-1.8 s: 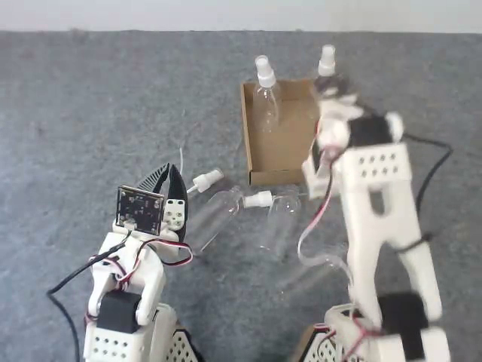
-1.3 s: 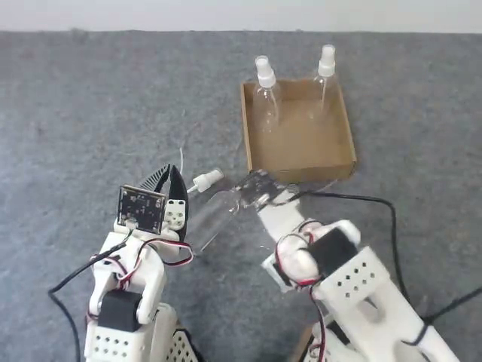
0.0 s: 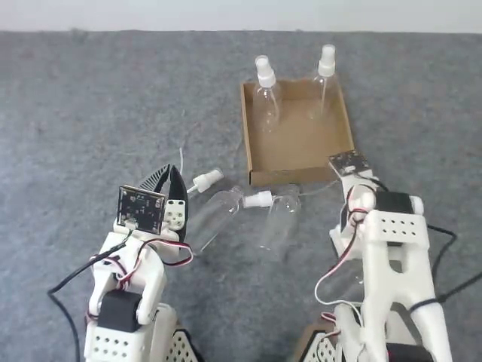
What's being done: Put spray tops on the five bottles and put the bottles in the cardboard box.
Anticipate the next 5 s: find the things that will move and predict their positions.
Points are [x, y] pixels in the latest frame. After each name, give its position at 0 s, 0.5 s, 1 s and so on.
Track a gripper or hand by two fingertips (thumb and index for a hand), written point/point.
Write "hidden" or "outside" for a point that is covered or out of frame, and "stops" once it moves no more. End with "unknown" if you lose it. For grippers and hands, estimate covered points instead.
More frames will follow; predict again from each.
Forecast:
clear plastic bottle: [334, 281] [334, 281] [334, 281] [334, 281] [334, 281] [334, 281] [334, 281] [334, 281] [334, 281] [348, 284] [355, 285]
right gripper: [348, 245]/[366, 240] [347, 247]/[367, 248] [347, 249]/[369, 257] [352, 249]/[374, 262] [357, 243]/[379, 257] [325, 240]/[349, 239] [282, 259]/[303, 247] [275, 290]/[293, 275] [285, 305]/[303, 290] [328, 270]/[350, 267] [360, 242]/[385, 250]

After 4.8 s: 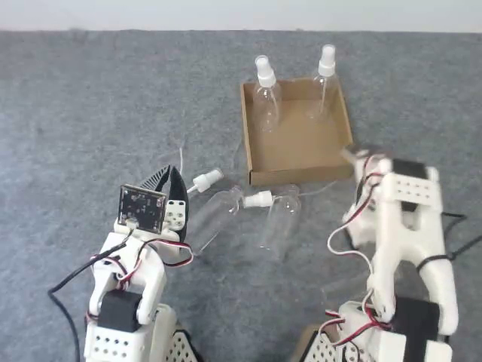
clear plastic bottle: [355, 285] [355, 285] [355, 285] [355, 286] [354, 287] [353, 287] [353, 287] [354, 287] [355, 287] [370, 288] [370, 288]
right gripper: [354, 248]/[379, 254] [369, 233]/[394, 244] [383, 254]/[404, 269] [380, 263]/[401, 280] [383, 262]/[403, 280] [386, 261]/[406, 279] [374, 263]/[396, 275] [346, 271]/[373, 273] [332, 287]/[360, 284] [362, 276]/[392, 284] [394, 262]/[418, 276]

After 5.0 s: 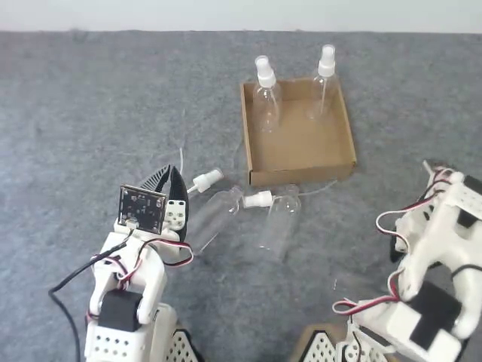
clear plastic bottle: [370, 288] [370, 288] [370, 288] [370, 288] [370, 288] [370, 288] [377, 278] [391, 230] [393, 230] [394, 235] [394, 236]
left gripper: [169, 164]/[173, 165] [169, 164]/[173, 165] [169, 164]/[173, 165] [169, 164]/[173, 165] [171, 163]/[174, 164] [172, 161]/[176, 162] [174, 160]/[178, 161] [175, 167]/[179, 169] [175, 170]/[180, 172] [175, 185]/[181, 186] [175, 188]/[182, 189]
right gripper: [394, 262]/[418, 276] [377, 245]/[399, 252] [339, 250]/[358, 248] [301, 254]/[317, 245] [295, 257]/[310, 246] [296, 260]/[311, 248] stops
hand on the right: outside outside outside outside outside outside [402, 308]/[405, 282] [419, 259]/[417, 245] outside outside outside

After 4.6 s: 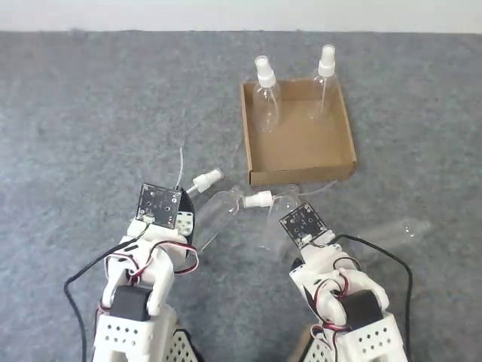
clear plastic bottle: [394, 236] [394, 236] [394, 236] [394, 236] [394, 236] [406, 232] [422, 226] [431, 222] stops
white spray top with tube: [171, 202] [171, 202] [171, 202] [171, 202] [171, 202] [171, 202] [171, 202] [171, 202] [171, 202] [173, 192] [177, 176]
left gripper: [175, 188]/[182, 189] [175, 188]/[182, 189] [175, 188]/[182, 189] [175, 188]/[182, 189] [175, 188]/[182, 189] [169, 197]/[175, 198] [161, 208]/[168, 210] [153, 206]/[163, 210] [151, 204]/[167, 209] [157, 211]/[171, 216] [156, 184]/[169, 186]
right gripper: [296, 260]/[311, 249] [293, 261]/[308, 249] [299, 249]/[318, 239] [334, 210]/[360, 207] [366, 188]/[393, 198] [383, 206]/[412, 203] [396, 232]/[427, 211] [409, 249]/[436, 216] [416, 253]/[434, 216] stops

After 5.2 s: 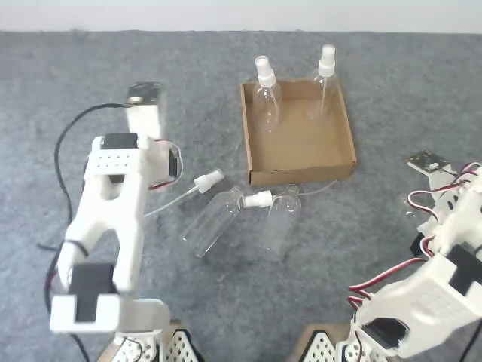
white spray top with tube: hidden [161, 154] [164, 149] [158, 151] [150, 161] [144, 174] [142, 179] [141, 172] [136, 147] stops
left gripper: [156, 171]/[168, 171] [163, 167]/[173, 161] [158, 147]/[173, 146] [154, 147]/[167, 149] [140, 159]/[155, 163] [121, 169]/[141, 176] [120, 181]/[141, 188] [131, 185]/[150, 188] [143, 161]/[154, 153] [142, 159]/[155, 152] [135, 146]/[158, 149]

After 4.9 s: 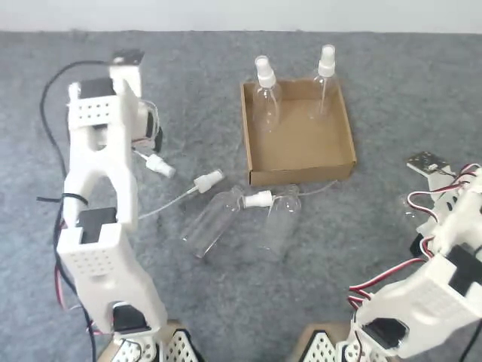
white spray top with tube: [137, 151] [137, 151] [140, 151] [140, 155] [140, 161] [139, 174] [144, 193] [151, 198] [145, 189] [146, 182] [161, 190]
left gripper: [134, 150]/[157, 152] [139, 132]/[163, 138] [125, 163]/[145, 172] [141, 162]/[158, 179] [155, 161]/[167, 184] [159, 163]/[167, 183] [157, 170]/[167, 185] [164, 168]/[178, 178] [158, 153]/[173, 160] [154, 144]/[169, 149] [163, 151]/[178, 155]

